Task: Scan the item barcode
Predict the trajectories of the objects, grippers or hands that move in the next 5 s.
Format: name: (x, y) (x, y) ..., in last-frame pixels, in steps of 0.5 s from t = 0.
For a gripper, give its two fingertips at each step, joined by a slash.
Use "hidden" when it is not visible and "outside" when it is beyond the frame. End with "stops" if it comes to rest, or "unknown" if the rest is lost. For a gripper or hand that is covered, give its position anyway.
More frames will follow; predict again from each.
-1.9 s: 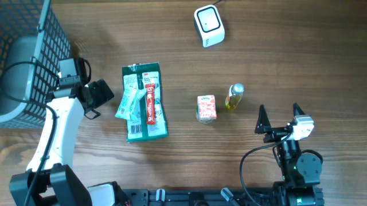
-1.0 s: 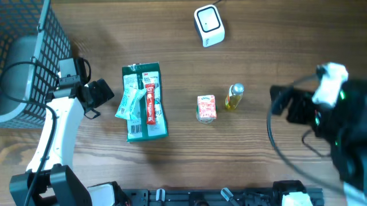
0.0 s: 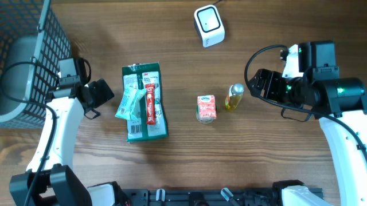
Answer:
robot's right gripper: (249, 84)/(276, 92) (249, 84)/(276, 92) (245, 84)/(272, 93) (246, 83)/(272, 91) (227, 84)/(254, 87) (224, 90)/(248, 94) (226, 89)/(248, 94) (226, 92)/(247, 96) stops

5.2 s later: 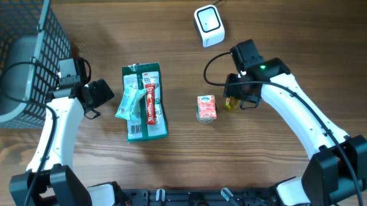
yellow bottle with silver cap: (234, 97) (235, 98) (234, 98) (228, 95) (223, 92) (222, 91) (224, 92) (248, 73) hidden (222, 3) (218, 11)
robot's right gripper: (228, 91)/(245, 95) (229, 92)/(244, 95) (231, 93)/(241, 95) (242, 82)/(249, 83) (236, 87)/(238, 86) (236, 87)/(238, 87) (238, 88)/(242, 88) (254, 64)/(265, 65) (212, 14)/(223, 9) (208, 6)/outside (204, 16)/(211, 10)

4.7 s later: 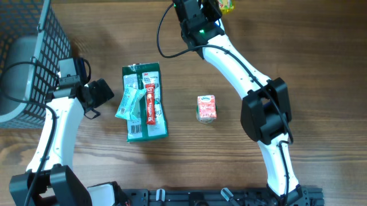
yellow bottle with silver cap: (221, 5) (217, 15) hidden hidden (290, 87) stops
robot's right gripper: (206, 9)/(214, 2) (205, 18)/(212, 12) (277, 23)/(291, 22) (292, 75)/(303, 79) (288, 75)/(298, 79) (285, 77)/(303, 83) (296, 60)/(324, 69) (257, 80)/(271, 83) (215, 99)/(228, 99) (214, 102)/(226, 102) (207, 100)/(232, 102)

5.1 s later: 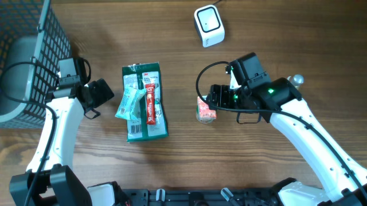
small red tissue pack: (206, 107) (206, 107) (204, 107) (199, 106) (198, 106) (183, 108) (176, 109) stops
robot's right gripper: (208, 100)/(231, 102) (204, 112)/(215, 113) (201, 112)/(212, 113) (197, 106)/(206, 107) (195, 105)/(205, 106) (193, 105)/(203, 105) (194, 106)/(207, 106) (195, 106)/(211, 106) (194, 106)/(211, 106) (189, 97)/(214, 97) (188, 109)/(215, 109)

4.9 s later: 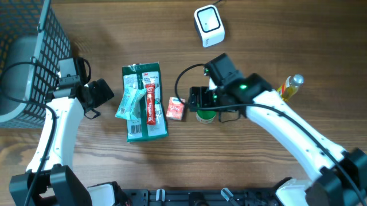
small jar with green lid: (206, 113) (206, 113) (206, 113) (206, 113) hidden (216, 102) (216, 103) (217, 103) (217, 103) hidden (216, 101)
robot's right gripper: (189, 103)/(216, 104) (196, 106)/(222, 116) (194, 99)/(214, 118) (199, 104)/(213, 116) (203, 105)/(221, 105) (202, 95)/(220, 94) (206, 103)/(227, 98) (201, 91)/(229, 94) (207, 97)/(227, 110) (211, 99)/(228, 103) (208, 110)/(225, 103)

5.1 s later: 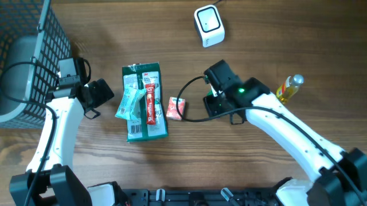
small jar with green lid: (216, 101) (209, 106) hidden (211, 112) (210, 113) (209, 113) (211, 109) (213, 105) (200, 34) (199, 9) (208, 5)
robot's right gripper: (209, 107)/(226, 100) (204, 111)/(219, 102) (200, 115)/(221, 98) (196, 107)/(221, 98) (196, 115)/(219, 108) (200, 113)/(216, 108) (211, 105)/(229, 106) (207, 104)/(224, 106) (195, 29)/(213, 31) (194, 1)/(210, 5) outside/(217, 2)

